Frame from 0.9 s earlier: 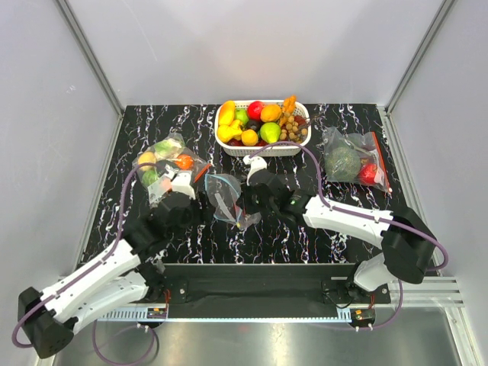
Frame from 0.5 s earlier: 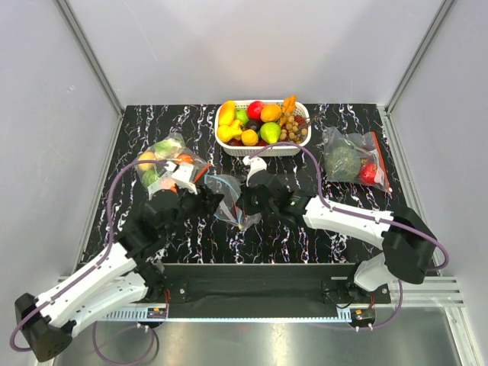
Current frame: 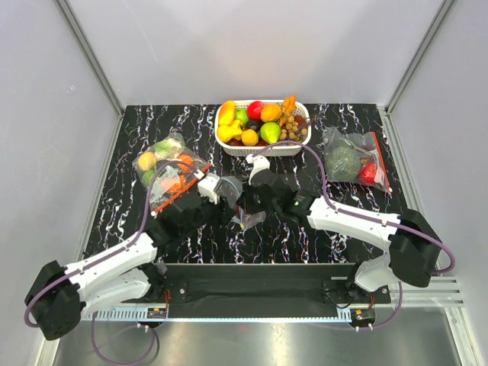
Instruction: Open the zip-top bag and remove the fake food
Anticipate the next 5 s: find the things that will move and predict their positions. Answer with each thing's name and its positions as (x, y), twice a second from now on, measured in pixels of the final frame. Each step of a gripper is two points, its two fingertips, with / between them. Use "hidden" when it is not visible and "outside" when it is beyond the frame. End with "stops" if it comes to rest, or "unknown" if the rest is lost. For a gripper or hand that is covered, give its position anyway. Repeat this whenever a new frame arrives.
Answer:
clear zip-top bag with blue zipper: (239, 201) (247, 204) (249, 204) (247, 205) (247, 203) (248, 202) (249, 203) (250, 204) (249, 204) (249, 200) (249, 195)
dark red fake apple: (244, 207) (250, 205) (252, 203) (251, 203) (253, 204) (254, 204) (255, 203) (253, 203) stops
robot's left gripper: (226, 205)/(236, 211) (228, 209)/(239, 214) (230, 208)/(240, 213) (232, 209)/(246, 216) (238, 205)/(253, 212) (246, 203)/(260, 210) (249, 204)/(262, 211) (246, 205)/(259, 211) (244, 206)/(258, 213) stops
robot's right gripper: (239, 202)/(239, 202) (239, 200)/(255, 196) (259, 192)/(265, 191) (251, 194)/(255, 193) (250, 196)/(254, 196) (253, 196)/(257, 196) (262, 198)/(272, 198) (273, 209)/(286, 206) (258, 222)/(270, 217) (260, 222)/(261, 222) (260, 221)/(260, 221)

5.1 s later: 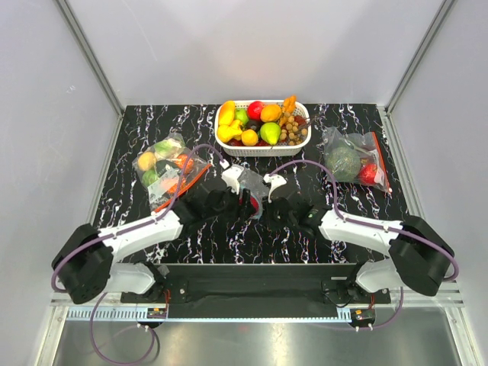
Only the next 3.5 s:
clear zip-top bag with blue zipper: (249, 193) (247, 192) (241, 195) stops
dark red fake apple: (250, 204) (244, 185) (234, 158) hidden hidden hidden (244, 120) (244, 120)
robot's left gripper: (242, 203)/(255, 210) (240, 204)/(253, 211) (224, 171)/(239, 178) (227, 117)/(244, 119) (236, 114)/(252, 115) (233, 117)/(251, 120) (227, 111)/(250, 115) (188, 134)/(216, 136)
robot's right gripper: (261, 221)/(262, 220) (265, 223)/(265, 223) (266, 216)/(276, 213) (273, 210)/(295, 205) (283, 207)/(308, 201) (287, 207)/(312, 202) (289, 204)/(314, 200) (307, 167)/(333, 168)

